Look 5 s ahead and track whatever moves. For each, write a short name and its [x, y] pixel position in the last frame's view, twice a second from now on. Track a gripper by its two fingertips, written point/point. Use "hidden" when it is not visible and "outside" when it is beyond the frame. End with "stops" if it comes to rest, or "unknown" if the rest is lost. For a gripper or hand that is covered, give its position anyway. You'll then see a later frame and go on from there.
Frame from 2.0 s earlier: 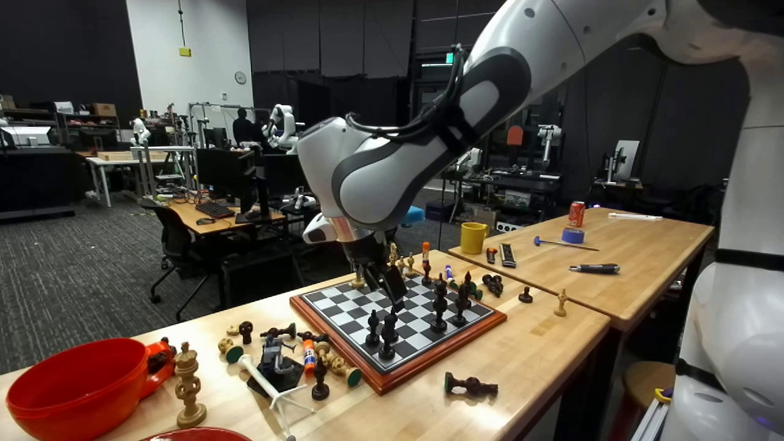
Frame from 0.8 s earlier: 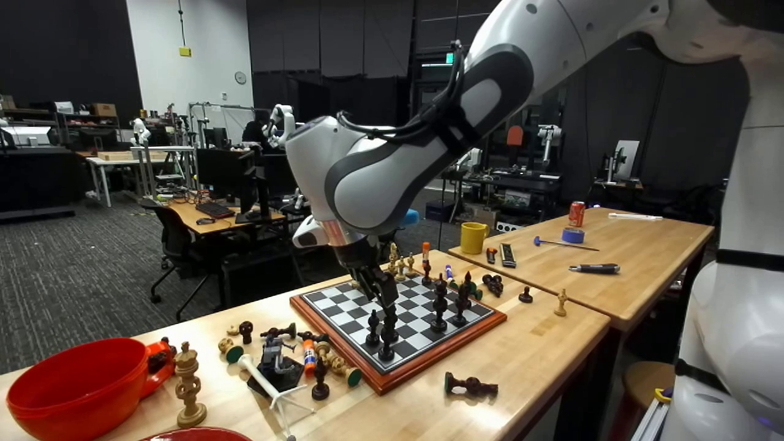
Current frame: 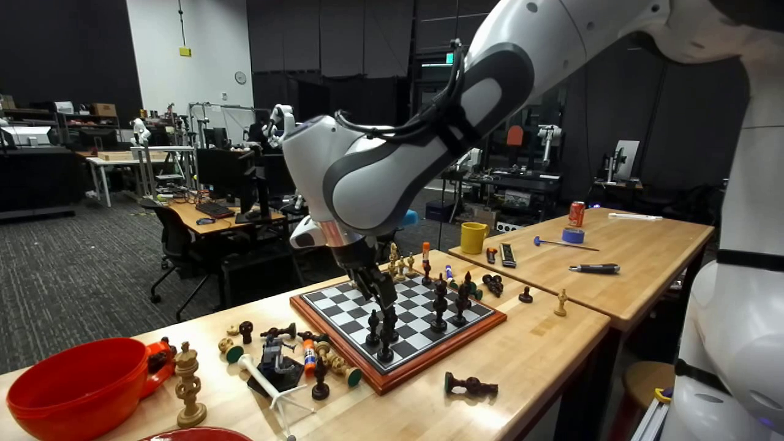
gripper: [370, 298]/[388, 313] [367, 294]/[387, 311] [369, 295]/[386, 308] [371, 299]/[385, 311] [371, 304]/[384, 315] [373, 311]/[378, 315] [374, 312]/[377, 314] [375, 315]/[378, 317] [374, 316]/[377, 319] [368, 312]/[382, 323] [362, 308]/[382, 323]

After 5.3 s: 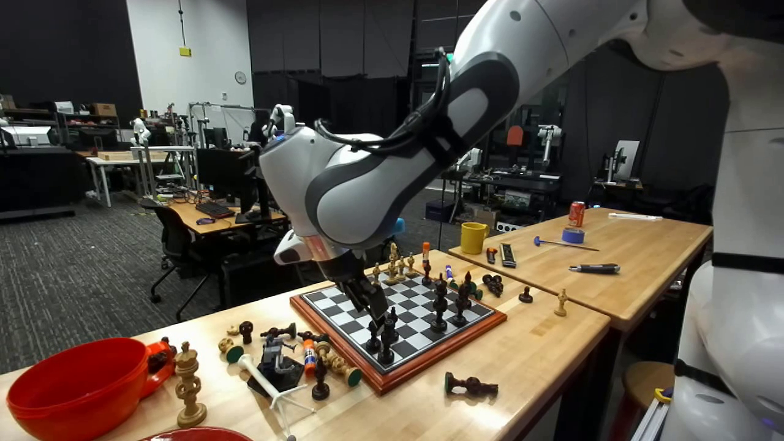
gripper: [362, 309]/[380, 323] [353, 295]/[376, 312] [370, 253]/[385, 273] [416, 229]/[419, 238] [415, 230]/[416, 238] [431, 243]/[429, 252] [450, 242]/[448, 253] [453, 226]/[442, 241] [457, 230]/[441, 244] [453, 244]/[439, 258] [452, 263]/[440, 279]

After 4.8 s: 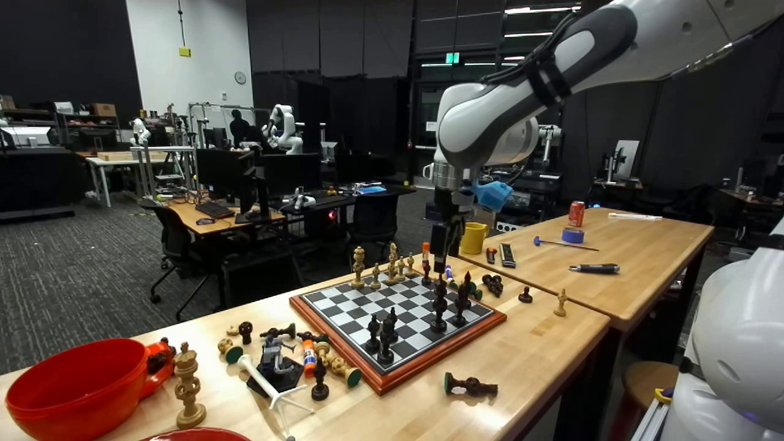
gripper: [452, 258]/[439, 272] [451, 268]/[440, 285] [448, 274]/[437, 291] [439, 287]/[433, 299] [435, 291]/[432, 297] [435, 288]/[433, 294] [440, 286]/[437, 292] [443, 285]/[440, 291] [444, 287]/[441, 293] [444, 286]/[441, 294] [445, 277]/[438, 293]

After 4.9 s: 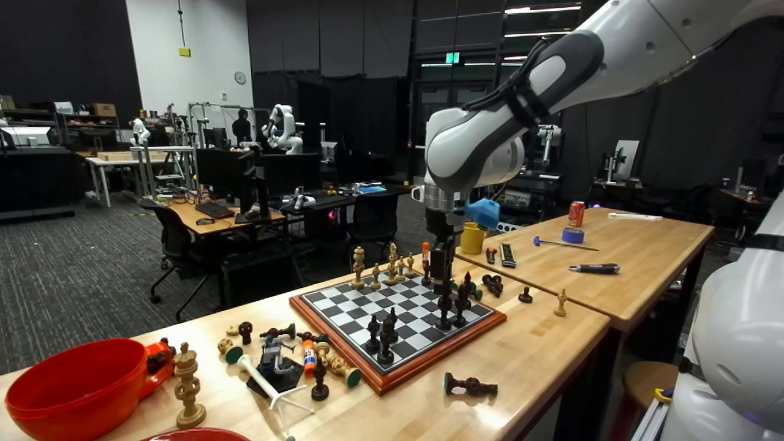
gripper: [445, 280]/[439, 294] [440, 266]/[432, 283] [440, 237]/[426, 250] [460, 230]/[441, 239] [473, 242]/[451, 250] [478, 259]/[455, 268] [476, 265]/[453, 274] [475, 271]/[453, 280] [471, 278]/[457, 284] [466, 281]/[462, 282] [463, 277]/[459, 279]

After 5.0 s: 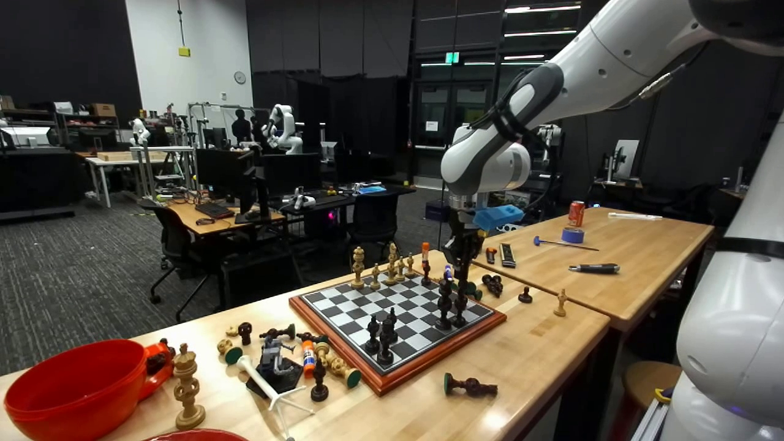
black chess bishop: [462, 287] [440, 272] [434, 285] [429, 300] [428, 309] [428, 317] [421, 320] [417, 321] stops
gripper: [463, 277]/[459, 279] [440, 262]/[436, 265] [420, 272]/[418, 276] [425, 289]/[423, 293] [426, 297]/[424, 302] [423, 305]/[422, 310] [417, 308]/[416, 313] [412, 309]/[411, 313] stops

